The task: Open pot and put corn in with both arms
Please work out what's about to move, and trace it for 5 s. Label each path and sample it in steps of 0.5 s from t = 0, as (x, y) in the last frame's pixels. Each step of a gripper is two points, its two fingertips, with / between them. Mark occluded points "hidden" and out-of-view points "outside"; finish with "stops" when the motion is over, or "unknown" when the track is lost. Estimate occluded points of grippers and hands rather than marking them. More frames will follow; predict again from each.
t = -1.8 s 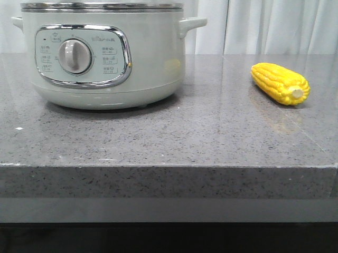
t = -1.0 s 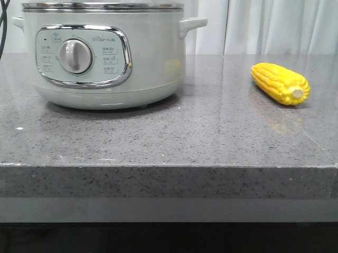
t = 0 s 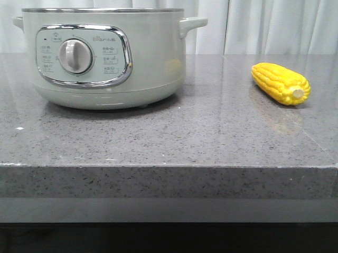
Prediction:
yellow corn cob: (280, 84) (280, 84) (280, 84) (280, 84) (280, 82) (279, 77) hidden hidden hidden (109, 7) hidden
robot's right gripper: outside outside (329, 13)/outside (281, 45)/(313, 49) (272, 81)/(302, 84) (274, 72)/(297, 75) outside outside outside (119, 15)/(140, 17) (117, 20)/(144, 23)

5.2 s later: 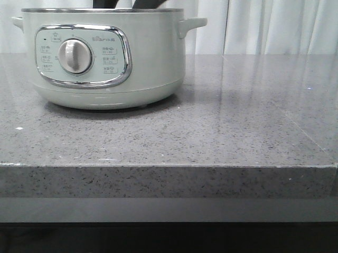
robot's right gripper: (116, 11)/(144, 15) outside outside outside outside stops

